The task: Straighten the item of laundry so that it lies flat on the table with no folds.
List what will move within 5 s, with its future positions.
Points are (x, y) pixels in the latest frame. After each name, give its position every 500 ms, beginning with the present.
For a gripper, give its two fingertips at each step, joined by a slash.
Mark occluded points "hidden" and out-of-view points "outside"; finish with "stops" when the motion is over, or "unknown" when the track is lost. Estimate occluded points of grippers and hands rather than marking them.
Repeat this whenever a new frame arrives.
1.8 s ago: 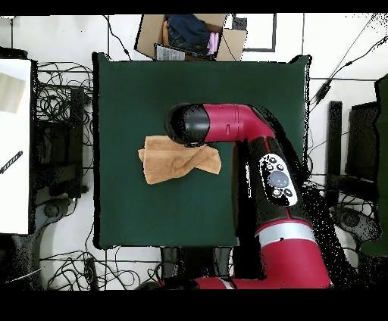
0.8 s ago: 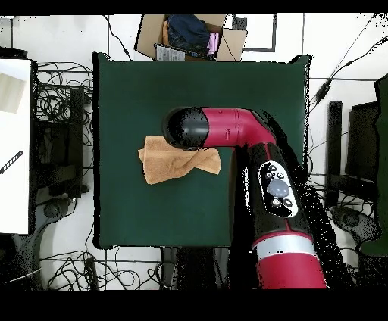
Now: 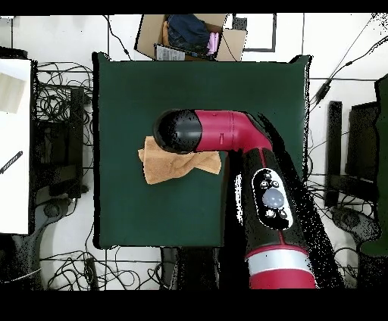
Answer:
gripper: (180, 127)/(192, 121) (176, 128)/(188, 122) (175, 128)/(188, 122) (177, 129)/(189, 123) (176, 130)/(189, 125) (169, 130)/(182, 124) (160, 130)/(172, 124) (160, 129)/(172, 123) (168, 128)/(181, 122) (181, 127)/(194, 122) (191, 126)/(204, 122)

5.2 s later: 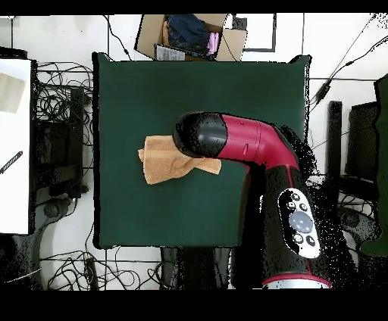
gripper: (194, 126)/(207, 122) (195, 126)/(208, 122) (195, 126)/(208, 122) (192, 126)/(205, 122) (191, 126)/(205, 122) (186, 126)/(199, 121) (185, 122)/(197, 118) (185, 116)/(198, 111) (187, 109)/(199, 105) (187, 107)/(200, 103) (181, 111)/(194, 106)

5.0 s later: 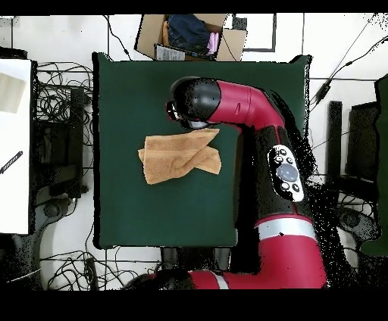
gripper: (181, 111)/(194, 106) (173, 115)/(185, 110) (171, 118)/(182, 112) (178, 117)/(189, 111) (178, 116)/(190, 110) (173, 118)/(185, 113) (169, 122)/(180, 116) (164, 125)/(175, 119) (165, 124)/(176, 118) (167, 120)/(178, 114) (169, 115)/(180, 109)

